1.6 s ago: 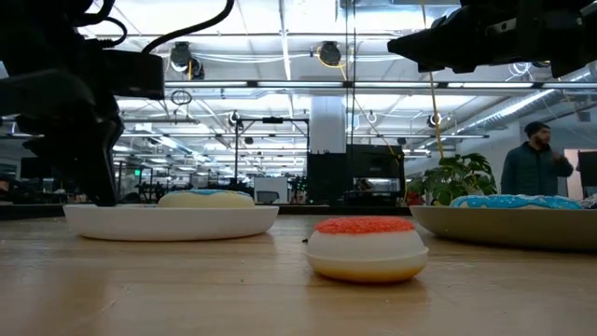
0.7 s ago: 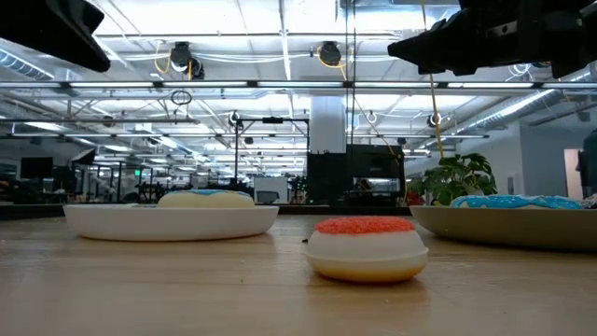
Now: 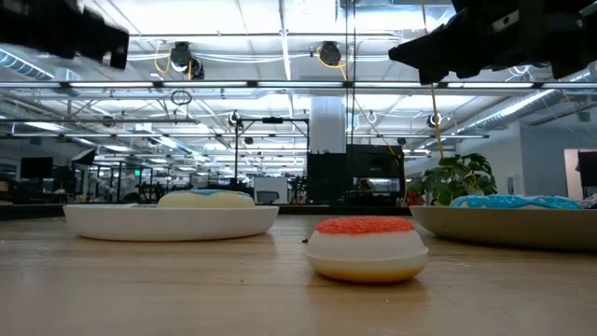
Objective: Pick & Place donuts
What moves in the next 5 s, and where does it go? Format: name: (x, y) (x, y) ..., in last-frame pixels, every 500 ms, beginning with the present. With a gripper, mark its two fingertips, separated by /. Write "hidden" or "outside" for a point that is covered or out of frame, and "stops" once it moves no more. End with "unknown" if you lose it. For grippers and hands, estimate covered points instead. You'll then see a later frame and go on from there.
red-topped white donut: (367, 249) (367, 249) (367, 249) (367, 249) (381, 248) (385, 249) (387, 252) (388, 254) (379, 238) (329, 147) (189, 97)
robot's left gripper: (132, 35)/(132, 35) (145, 82)/(144, 81) (146, 77)/(144, 77) (144, 68)/(143, 67) (144, 63)/(142, 63) (144, 64)/(142, 64) (143, 66)/(141, 66) (144, 66)/(142, 66) (144, 66)/(142, 66) (144, 66)/(142, 65) (145, 61)/(143, 60)
robot's right gripper: (389, 62)/(389, 62) (343, 24)/(343, 24) (282, 49)/(283, 59) (299, 170)/(295, 180) (313, 247)/(309, 239) (326, 191)/(317, 198) (343, 216)/(328, 218) (362, 286)/(345, 271) (355, 287)/(348, 282) (298, 174)/(298, 175) (184, 110)/(184, 110)

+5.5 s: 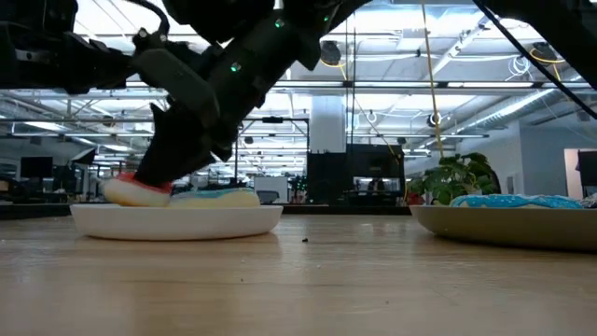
red-topped white donut: (137, 191) (149, 209) (132, 202) (138, 199) (143, 197) (144, 195) (148, 197) (156, 209) stops
yellow donut with blue icing: (215, 204) (223, 206) (219, 206) (224, 206) stops
robot's left gripper: (147, 65)/(145, 65) (149, 67)/(148, 67) (149, 69)/(147, 68) (142, 67)/(140, 67) (84, 84)/(80, 83) (94, 124)/(90, 123) (120, 145)/(116, 145) (148, 194)/(145, 194) (149, 197)/(146, 197) (162, 110)/(159, 110) outside
robot's right gripper: (131, 197)/(131, 197) (137, 220)/(137, 220) (126, 210)/(139, 211) (145, 210)/(157, 211) (140, 206)/(152, 208) (132, 198)/(145, 200) (141, 204)/(153, 206) (147, 210)/(160, 212) (149, 190)/(161, 194) (160, 107)/(170, 118) outside/(284, 1)

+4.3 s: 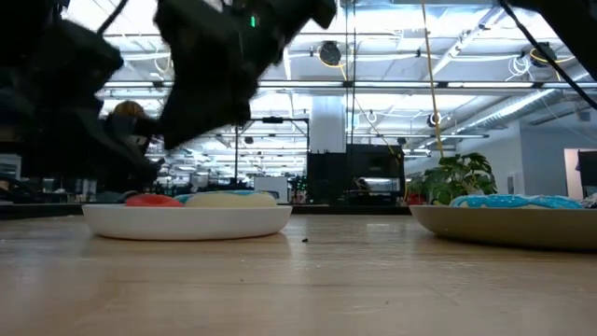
robot's left gripper: (154, 182)/(151, 182) outside outside outside outside (162, 37)/(162, 37) (154, 68)/(154, 68) (155, 100)/(155, 100) (155, 107)/(155, 107) (152, 108)/(152, 108) (158, 113)/(158, 113)
robot's right gripper: (152, 151)/(164, 159) (218, 29)/(219, 34) outside (429, 22)/(429, 22) (455, 39)/(455, 39) (468, 53)/(468, 53) (478, 70)/(478, 70) (473, 94)/(473, 94) (463, 105)/(463, 105) (465, 103)/(465, 103) (466, 97)/(466, 97)

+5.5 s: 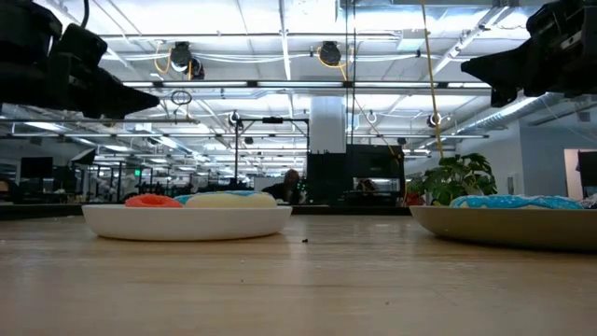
robot's left gripper: (161, 102)/(161, 102) (160, 117)/(159, 116) stops

